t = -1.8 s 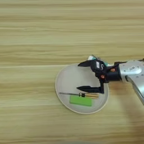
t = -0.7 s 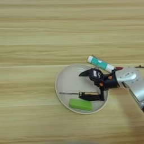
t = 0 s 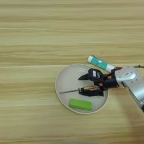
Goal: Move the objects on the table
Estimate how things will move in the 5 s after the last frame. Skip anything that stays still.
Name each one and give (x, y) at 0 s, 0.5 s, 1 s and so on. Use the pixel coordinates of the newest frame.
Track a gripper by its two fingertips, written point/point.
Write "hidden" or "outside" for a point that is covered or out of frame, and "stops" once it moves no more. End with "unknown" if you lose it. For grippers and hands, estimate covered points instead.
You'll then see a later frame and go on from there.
yellow-handled screwdriver: (79, 90) (79, 87) (80, 85) (82, 78) (90, 62) (101, 51) (108, 50) (112, 52) (112, 56) (113, 59) (114, 61)
black robot gripper: (78, 79)/(78, 93) (78, 82)/(78, 90) (78, 83)/(78, 88) (81, 76)/(81, 81) (89, 60)/(88, 65) (99, 49)/(98, 53) (107, 48)/(106, 52) (111, 50)/(109, 54) (112, 53)/(110, 57) (112, 57)/(111, 61) (113, 59)/(112, 63)

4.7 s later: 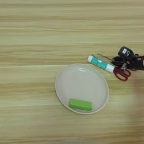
teal and white glue stick: (101, 64) (100, 66) (99, 69) stops
black robot gripper: (112, 59)/(111, 62) (114, 60)/(112, 63) (113, 57)/(110, 64) (112, 46)/(106, 57) (104, 40)/(97, 56) (94, 39)/(88, 59) (85, 52)/(81, 74) (81, 64)/(80, 87) (79, 71)/(79, 95) (77, 78)/(79, 102) (75, 84)/(78, 107)

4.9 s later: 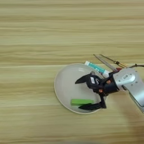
green rectangular block: (82, 103) (82, 102) (82, 102) (81, 98) (80, 94) (80, 92) (79, 87) (81, 74) (90, 57) (100, 49) (104, 50)
black robot gripper: (75, 83)/(78, 108) (75, 84)/(78, 107) (76, 86)/(78, 105) (76, 89)/(77, 102) (77, 90)/(77, 97) (77, 89)/(77, 96) (76, 84)/(76, 90) (79, 71)/(77, 77) (88, 53)/(85, 59) (98, 46)/(95, 52) (102, 47)/(99, 52)

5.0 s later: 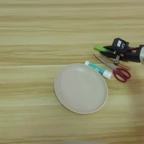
green rectangular block: (104, 50) (102, 57) (103, 59) (104, 62) (103, 64) (103, 65) (102, 66) (102, 66) (102, 66) (102, 66) hidden
black robot gripper: (102, 47)/(99, 52) (101, 53)/(98, 58) (102, 56)/(99, 61) (103, 59)/(100, 64) (103, 60)/(100, 65) (102, 59)/(97, 65) (101, 56)/(95, 65) (101, 46)/(95, 62) (97, 43)/(91, 62) (89, 49)/(84, 69) (81, 57)/(78, 78)

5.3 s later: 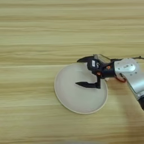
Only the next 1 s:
black robot gripper: (77, 62)/(75, 83) (73, 71)/(72, 92) (69, 75)/(68, 96)

